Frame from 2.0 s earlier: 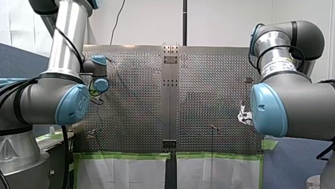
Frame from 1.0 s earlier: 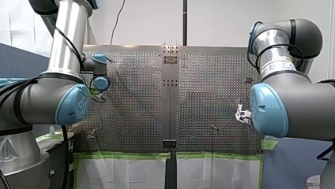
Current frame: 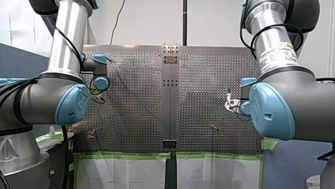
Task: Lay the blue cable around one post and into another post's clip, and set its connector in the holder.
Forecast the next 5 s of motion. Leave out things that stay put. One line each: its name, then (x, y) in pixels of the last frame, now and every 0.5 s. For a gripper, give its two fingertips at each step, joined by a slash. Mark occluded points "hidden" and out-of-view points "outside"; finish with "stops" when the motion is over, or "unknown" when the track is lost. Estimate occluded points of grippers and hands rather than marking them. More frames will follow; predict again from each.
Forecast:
blue cable: (151, 111) (154, 106) (157, 101) (158, 99) (158, 100) (159, 98) stops
right gripper: (236, 104)/(236, 107) (239, 95)/(239, 98) (243, 86)/(243, 89) (245, 82)/(245, 85) (245, 83)/(245, 87) (248, 82)/(248, 85) (250, 80)/(250, 83) stops

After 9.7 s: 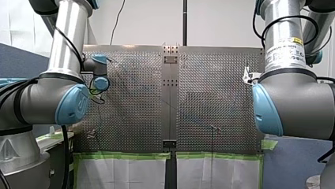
left gripper: (102, 92)/(105, 92) (102, 90)/(105, 90) (102, 88)/(105, 88) (101, 86)/(105, 86) (100, 85)/(104, 85) (100, 84)/(103, 84) (100, 82)/(103, 82) (100, 79)/(104, 79) (102, 67)/(105, 67) (103, 57)/(106, 57) (102, 57)/(106, 57)

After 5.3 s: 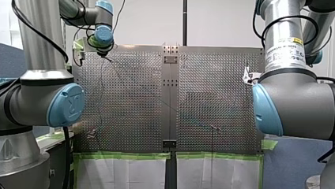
left gripper: (102, 57)/(105, 57) (102, 56)/(105, 56) (102, 54)/(105, 54) (102, 54)/(105, 54) (103, 56)/(106, 56) (112, 65)/(115, 65) (120, 80)/(123, 80) (126, 103)/(129, 104) (132, 126)/(134, 128) (135, 131)/(137, 135) (136, 123)/(138, 131)

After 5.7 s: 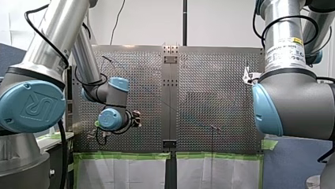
left gripper: (138, 112)/(140, 125) (141, 105)/(142, 118) (141, 98)/(144, 113) (141, 94)/(144, 110) stops

